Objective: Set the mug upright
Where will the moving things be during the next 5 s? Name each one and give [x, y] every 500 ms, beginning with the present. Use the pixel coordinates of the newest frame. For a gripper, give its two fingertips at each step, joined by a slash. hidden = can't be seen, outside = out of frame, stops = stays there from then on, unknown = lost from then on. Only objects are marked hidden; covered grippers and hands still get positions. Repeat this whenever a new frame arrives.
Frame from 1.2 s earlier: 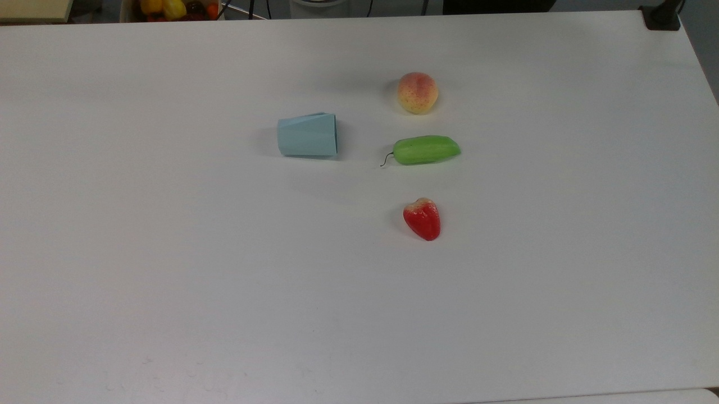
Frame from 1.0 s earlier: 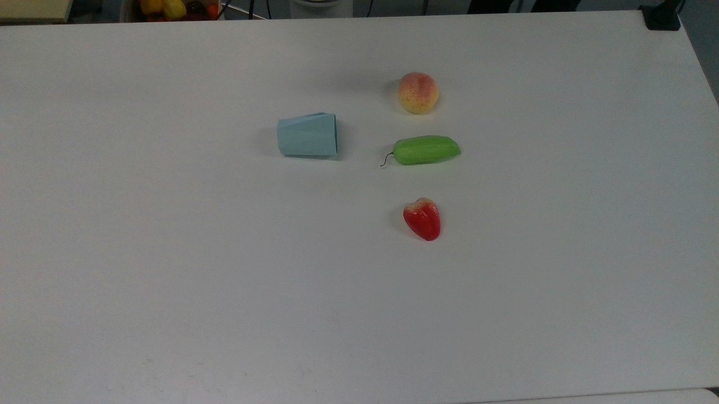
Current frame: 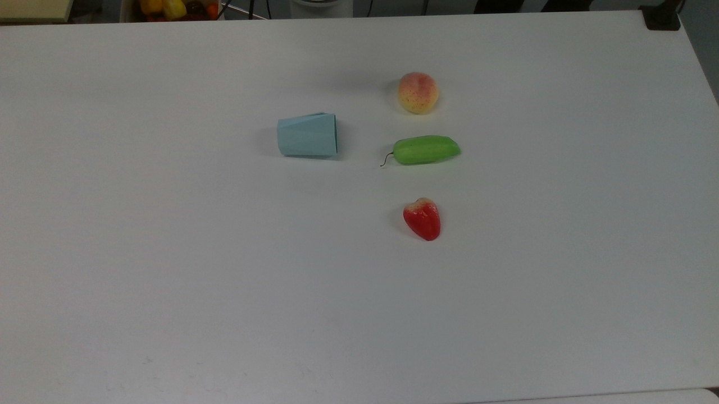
light blue hexagonal mug: [308, 136] [308, 136] [308, 136] [308, 136] [308, 136] [308, 136] [307, 136] [307, 134] [315, 125] [301, 122] [233, 142]
gripper: outside [268, 0]/outside [295, 31]/[354, 39] [317, 70]/[368, 84] [317, 105]/[362, 120] [296, 117]/[336, 136] [289, 121]/[320, 137] [287, 124]/[296, 130] [296, 124]/[300, 126] [286, 118]/[290, 119] [212, 155]/[217, 155]

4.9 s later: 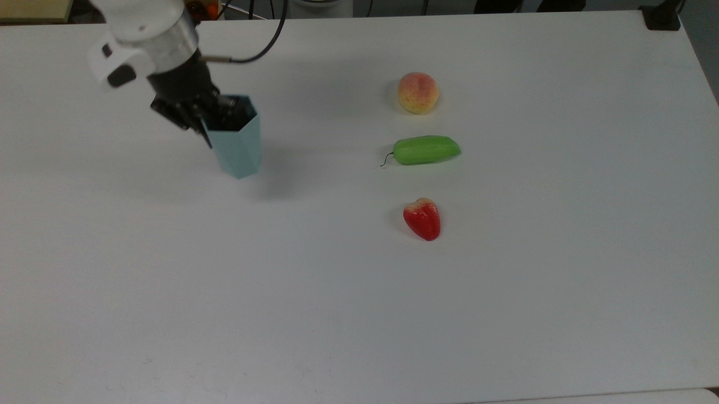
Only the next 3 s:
light blue hexagonal mug: [234, 136] [231, 182] [241, 185] stops
gripper: [217, 145]/[221, 145] [213, 192]/[218, 192] [224, 197]/[230, 196] [207, 199]/[247, 192] [172, 117]/[234, 113] outside outside

